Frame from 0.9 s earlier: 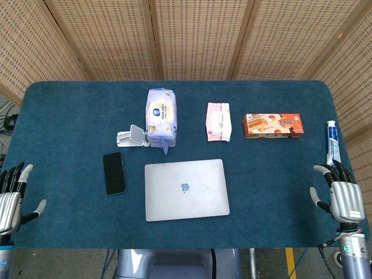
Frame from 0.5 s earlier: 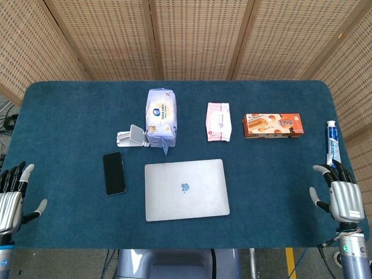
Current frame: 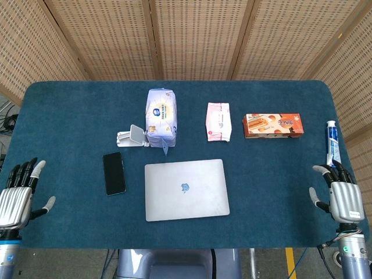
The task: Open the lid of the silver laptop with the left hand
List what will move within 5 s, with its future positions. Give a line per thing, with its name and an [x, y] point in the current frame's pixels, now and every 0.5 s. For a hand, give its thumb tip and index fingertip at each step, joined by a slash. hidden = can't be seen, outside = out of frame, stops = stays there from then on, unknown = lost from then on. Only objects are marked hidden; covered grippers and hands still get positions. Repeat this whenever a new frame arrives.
silver laptop: [186, 189] [186, 189] [186, 189] [186, 189] [186, 189] [186, 189] [186, 189] [187, 188] [187, 183] [187, 176] [187, 171]
left robot hand: [54, 197]/[44, 161] [95, 197]/[97, 158] [142, 207]/[160, 171] [172, 219]/[196, 189] [182, 223]/[205, 194] [187, 223]/[209, 194] [191, 220]/[212, 192] [193, 217]/[212, 191] [193, 211]/[212, 188] [193, 202]/[211, 179] [191, 190]/[211, 167]
right robot hand: [311, 188]/[313, 167] [307, 189]/[308, 168] [304, 190]/[306, 169] [302, 191]/[303, 171] [299, 193]/[300, 172] [299, 194]/[299, 173] [302, 194]/[302, 173] [303, 194]/[304, 173] [304, 194]/[305, 173] [305, 193]/[305, 172] [300, 191]/[299, 170]

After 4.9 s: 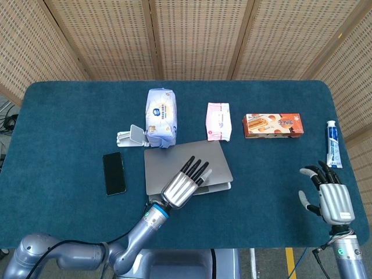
silver laptop: [187, 171] [187, 170] [187, 170] [186, 170] [186, 170] [185, 170] [185, 170] [185, 169] [183, 163] [183, 157] [183, 154]
left robot hand: [191, 192]/[212, 170] [188, 178]/[209, 155] [185, 173]/[205, 148] [184, 170]/[203, 144] [183, 167]/[203, 142] [183, 166]/[202, 140] [181, 161]/[201, 135] [177, 148]/[197, 123] [170, 132]/[187, 107] [164, 122]/[177, 96] [161, 117]/[171, 89]
right robot hand: [301, 191]/[300, 170] [298, 191]/[296, 170] [273, 195]/[268, 175] [246, 198]/[239, 180] [232, 202]/[225, 186] [221, 205]/[214, 190] [217, 206]/[210, 192] stops

